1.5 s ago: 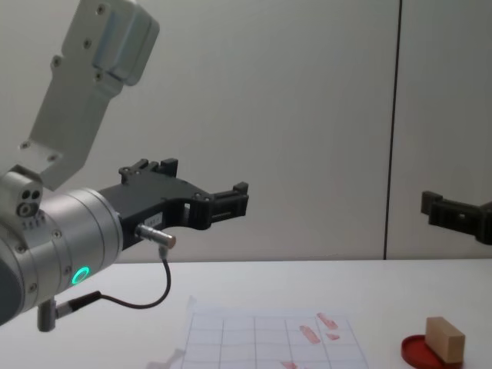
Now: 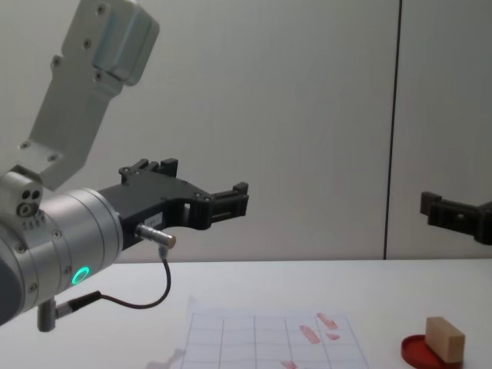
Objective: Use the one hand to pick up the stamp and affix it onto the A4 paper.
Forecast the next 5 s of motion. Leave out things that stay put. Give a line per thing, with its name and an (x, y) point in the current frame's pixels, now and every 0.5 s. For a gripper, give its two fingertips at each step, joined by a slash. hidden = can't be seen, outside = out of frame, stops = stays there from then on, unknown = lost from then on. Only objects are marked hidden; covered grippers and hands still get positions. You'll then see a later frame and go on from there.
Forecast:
wooden block stamp: (445, 339) (445, 339) (445, 339) (445, 339) (445, 339) (445, 339) (445, 339) (445, 339) (443, 339) (442, 339) (431, 334)
robot's right gripper: (422, 200)/(490, 188) (424, 230)/outside (430, 285)/outside (424, 306)/(490, 295) (414, 315)/(481, 309) (404, 329)/(471, 324) (399, 335)/(464, 329) (410, 335)/(447, 331) (422, 334)/(437, 332) (422, 334)/(437, 333) (410, 329)/(425, 328)

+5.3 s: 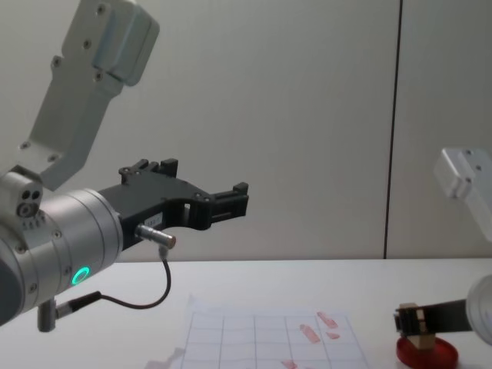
wooden block stamp: (417, 326) (414, 326) (420, 331) (430, 335) (435, 339) (438, 343) (422, 322) (364, 295) (301, 293) (262, 303) (252, 311)
robot's right gripper: (397, 321)/(411, 319) (393, 320)/(408, 319) (399, 325)/(414, 324) (409, 330)/(424, 328) (416, 335)/(431, 334) (416, 341)/(431, 340) (403, 319)/(417, 318) (351, 278)/(366, 276) (275, 289)/(289, 287) (240, 296)/(254, 294) (232, 308)/(246, 305)

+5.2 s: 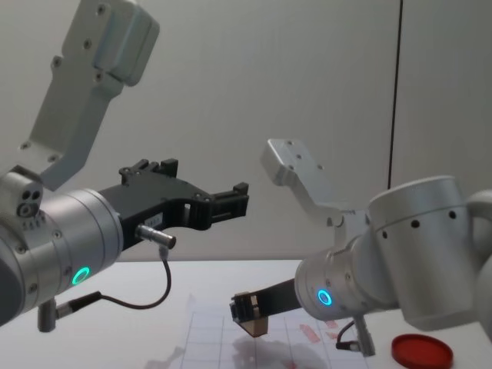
wooden block stamp: (251, 314) (263, 314) (272, 318) (277, 330) (282, 336) (288, 340) (291, 343) (294, 344) (294, 325) (280, 275) (297, 261)
white gridded A4 paper: (273, 354) (273, 354) (273, 354) (274, 354) (277, 356) (281, 359) (284, 361) (288, 361) (286, 351) (286, 355) (289, 356)
robot's right gripper: (232, 310)/(245, 307) (244, 310)/(258, 307) (255, 316)/(268, 313) (261, 330)/(274, 326) (266, 338)/(279, 334) (270, 345)/(283, 341) (274, 350)/(288, 346) (279, 354)/(292, 351) (276, 325)/(290, 322) (261, 270)/(275, 267) (274, 254)/(288, 251)

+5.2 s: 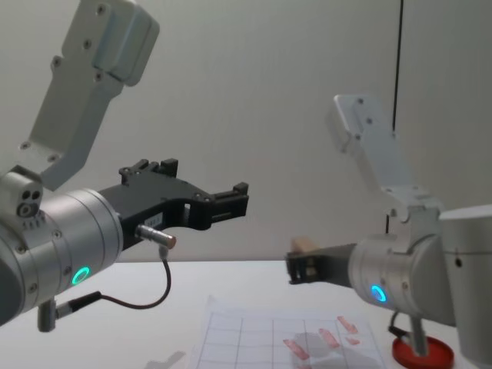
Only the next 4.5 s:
wooden block stamp: (307, 260) (361, 268) (410, 278) (426, 295) (433, 312) (432, 321) (431, 330) (429, 336) stops
robot's right gripper: (290, 259)/(305, 256) (345, 269)/(360, 267) (392, 276)/(409, 275) (415, 295)/(432, 294) (414, 313)/(431, 312) (412, 327)/(427, 325) (401, 331)/(432, 327) (386, 333)/(445, 325) (371, 299)/(436, 288) (359, 267)/(422, 256)

